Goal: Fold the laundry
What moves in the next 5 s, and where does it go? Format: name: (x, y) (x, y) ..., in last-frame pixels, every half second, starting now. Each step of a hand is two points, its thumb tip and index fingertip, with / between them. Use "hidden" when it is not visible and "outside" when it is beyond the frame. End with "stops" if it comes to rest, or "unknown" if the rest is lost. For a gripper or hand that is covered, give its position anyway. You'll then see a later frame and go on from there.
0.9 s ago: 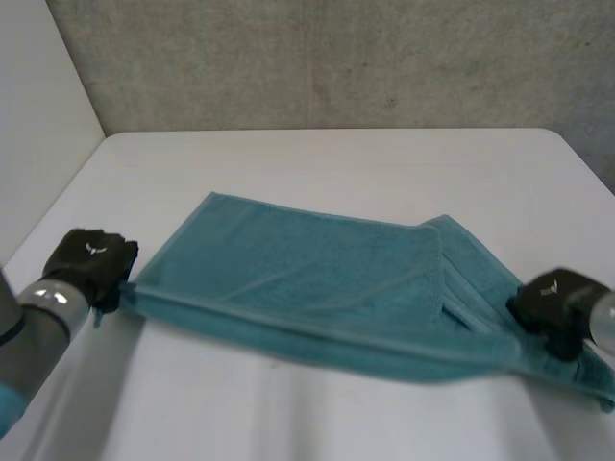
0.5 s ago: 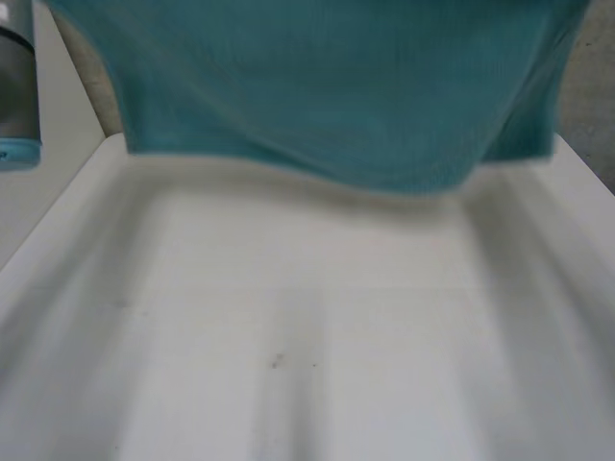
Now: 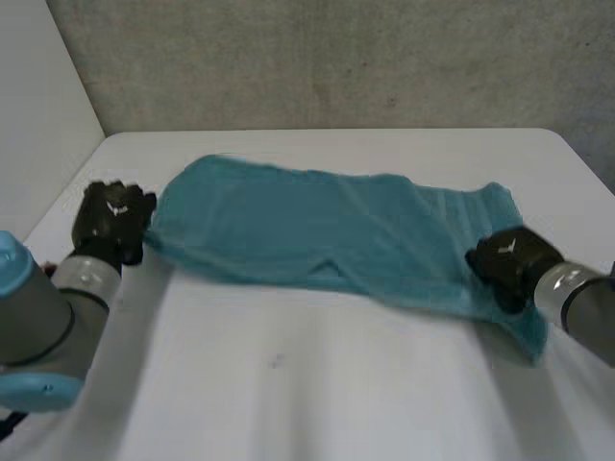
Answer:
teal towel: (344, 239) (351, 255) (351, 255) (351, 256) (348, 245) (360, 270) (361, 219) (348, 191) (352, 252) (360, 267) (368, 241)
left robot hand: (142, 240)/(152, 207) (133, 242)/(143, 207) (135, 247)/(146, 211) (135, 247)/(146, 211) (134, 252)/(145, 216) (127, 285)/(145, 249) (134, 170)/(146, 138) (132, 176)/(142, 144) (121, 270)/(139, 233) (144, 226)/(160, 194) (194, 192)/(207, 166)
right robot hand: (500, 300)/(470, 260) (538, 324)/(516, 264) (534, 369)/(510, 324) (537, 356)/(517, 315) (562, 311)/(552, 287) (600, 320)/(593, 295) (610, 190)/(600, 160) (570, 188)/(560, 160) (583, 290)/(561, 262) (580, 269)/(553, 240) (541, 207)/(530, 180)

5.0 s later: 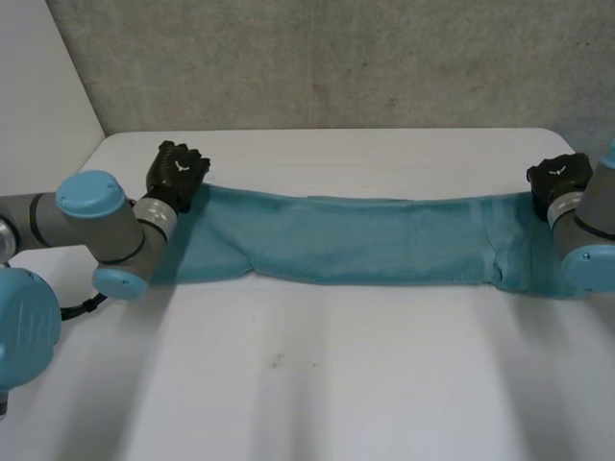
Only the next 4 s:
teal towel: (368, 241) (365, 245) (365, 245) (363, 247) (359, 253) (355, 258) (354, 259) (361, 259) (323, 259)
left robot hand: (194, 192)/(207, 166) (176, 210)/(205, 128) (178, 244)/(196, 158) (178, 264)/(189, 177) (176, 264)/(187, 176) (173, 264)/(184, 176) (241, 258)/(262, 170) (242, 276)/(265, 196) (198, 244)/(212, 150)
right robot hand: (541, 207)/(530, 180) (571, 223)/(560, 147) (564, 265)/(554, 216) (510, 288)/(500, 257) (387, 284)/(373, 256) (265, 279)/(245, 255) (402, 284)/(384, 221) (473, 275)/(462, 235) (298, 285)/(277, 257)

